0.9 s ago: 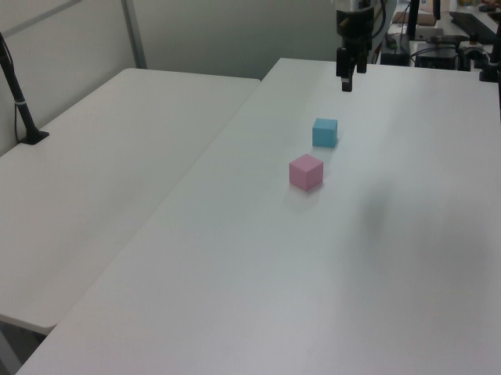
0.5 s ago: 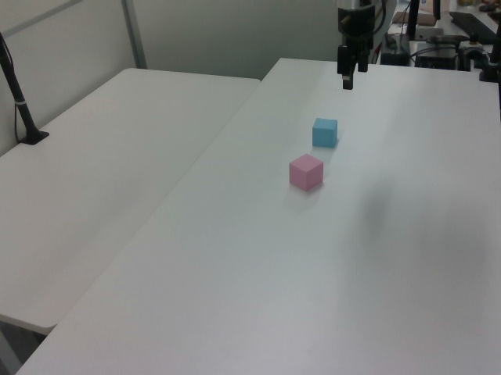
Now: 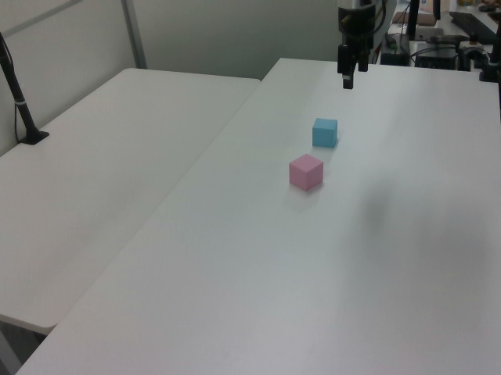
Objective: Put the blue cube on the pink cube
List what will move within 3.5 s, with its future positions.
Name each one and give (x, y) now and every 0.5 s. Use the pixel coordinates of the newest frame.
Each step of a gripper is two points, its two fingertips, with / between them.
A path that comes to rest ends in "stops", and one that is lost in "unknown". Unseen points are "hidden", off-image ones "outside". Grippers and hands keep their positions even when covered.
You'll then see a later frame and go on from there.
blue cube: (325, 133) (325, 133) (325, 133) (325, 133) (319, 132) (305, 141) (304, 151) (305, 153)
gripper: (363, 72)/(349, 88) (358, 71)/(349, 87) (348, 97)/(338, 112) (335, 119)/(326, 135) (325, 123)/(319, 133) (310, 128)/(303, 139) (312, 140)/(302, 156) (318, 116)/(307, 134)

